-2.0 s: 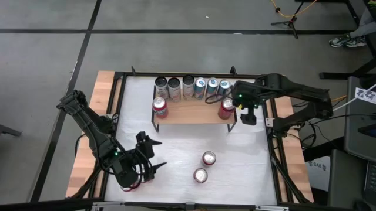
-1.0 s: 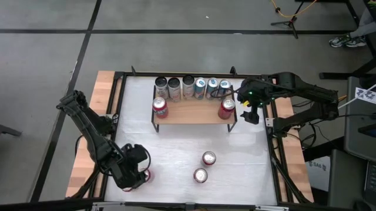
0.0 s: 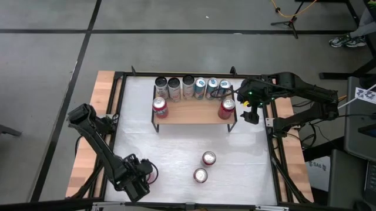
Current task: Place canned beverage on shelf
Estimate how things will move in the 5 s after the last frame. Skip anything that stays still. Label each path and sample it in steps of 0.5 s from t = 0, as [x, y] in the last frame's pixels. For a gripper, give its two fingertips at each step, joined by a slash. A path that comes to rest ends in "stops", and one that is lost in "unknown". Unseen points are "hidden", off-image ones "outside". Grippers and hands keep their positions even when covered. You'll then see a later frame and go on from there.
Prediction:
red soda can: [148, 176] [149, 175] [150, 175] [168, 161] [183, 134] [181, 119] [179, 112] stops
robot's left gripper: [141, 168]/[147, 183] [141, 168]/[147, 183] [144, 169]/[148, 180] [164, 158]/[166, 170] [177, 127]/[178, 139] [176, 110]/[178, 121] [174, 105]/[176, 115] stops

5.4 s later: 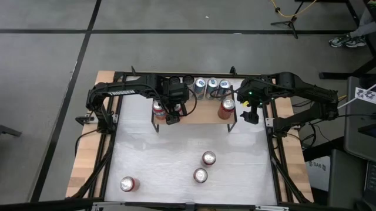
robot's left gripper: [173, 102]/[176, 116] [173, 102]/[176, 115] [173, 101]/[177, 114] [171, 99]/[174, 113] [161, 101]/[162, 117] [160, 120]/[160, 138] [168, 140]/[168, 157] [170, 143]/[170, 160] stops
robot's right gripper: [240, 116]/[243, 100] [240, 116]/[243, 100] [240, 116]/[243, 100] [240, 116]/[243, 100] [239, 119]/[240, 103] [239, 137]/[239, 120] [231, 161]/[225, 142] [220, 172]/[209, 156] [215, 171]/[204, 157] [215, 167]/[204, 153] [215, 166]/[204, 153]

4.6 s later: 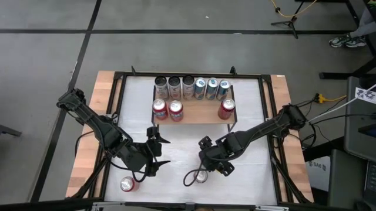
red soda can: hidden hidden hidden hidden hidden hidden [203, 139] [203, 128] [205, 112] [206, 111] [209, 110]
robot's right gripper: [215, 167]/[204, 153] [215, 166]/[205, 153] [215, 166]/[205, 152] [213, 164]/[205, 151] [212, 163]/[205, 153] [212, 163]/[205, 152] [210, 154]/[204, 142] [210, 128]/[207, 115] [208, 114]/[208, 102] [211, 112]/[211, 100] [213, 111]/[213, 99]

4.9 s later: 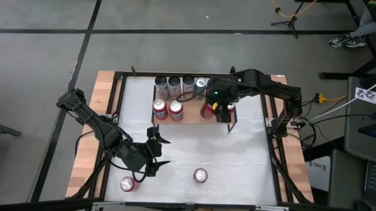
robot's left gripper: [171, 143]/[170, 160] [171, 143]/[170, 160] [171, 143]/[170, 160] [171, 143]/[170, 160] [171, 143]/[170, 160] [171, 143]/[170, 160] [171, 143]/[170, 160] [171, 143]/[170, 160] [171, 143]/[170, 160] [169, 152]/[167, 169] [144, 164]/[144, 179]

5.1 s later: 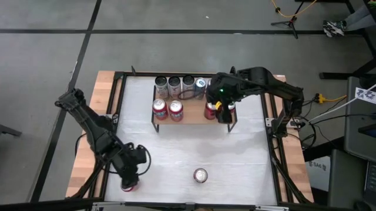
red soda can: [129, 184] [129, 184] [129, 184] [129, 184] [129, 185] [130, 186] [138, 181] [149, 171] [162, 163] [181, 155] [196, 133]
robot's left gripper: [137, 165]/[139, 180] [126, 171]/[124, 187] [125, 173]/[123, 189] [127, 175]/[125, 191] [128, 176]/[126, 192] [130, 178]/[128, 194] [133, 177]/[134, 190] [147, 164]/[151, 176] [159, 158]/[163, 169] [177, 151]/[180, 162] [192, 126]/[195, 138]
robot's right gripper: [211, 115]/[210, 99] [213, 129]/[210, 112] [211, 144]/[206, 126] [211, 146]/[206, 128] [211, 146]/[205, 128] [211, 146]/[205, 128] [215, 145]/[209, 127] [219, 149]/[213, 131] [219, 148]/[213, 131] stops

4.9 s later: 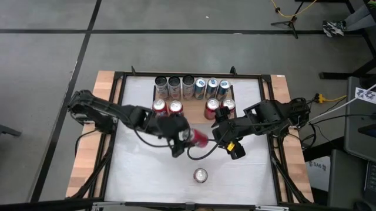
red soda can: [196, 137] [196, 116] [193, 108] [190, 108] [189, 107] [189, 107] [190, 108] [194, 106] [198, 103] stops
robot's left gripper: [191, 132]/[194, 144] [191, 111]/[195, 122] [189, 103]/[194, 113] [185, 103]/[191, 113] [184, 103]/[190, 113] [183, 103]/[189, 113] [186, 103]/[191, 113] [187, 100]/[192, 110] [197, 98]/[202, 110] [191, 100]/[196, 112] [186, 102]/[192, 112]
robot's right gripper: [218, 146]/[213, 128] [218, 146]/[213, 128] [218, 146]/[213, 128] [218, 146]/[213, 128] [218, 146]/[213, 128] [218, 146]/[213, 128] [218, 146]/[213, 128] [218, 146]/[213, 128] [230, 139]/[225, 120] [234, 137]/[229, 117] [233, 137]/[228, 118]

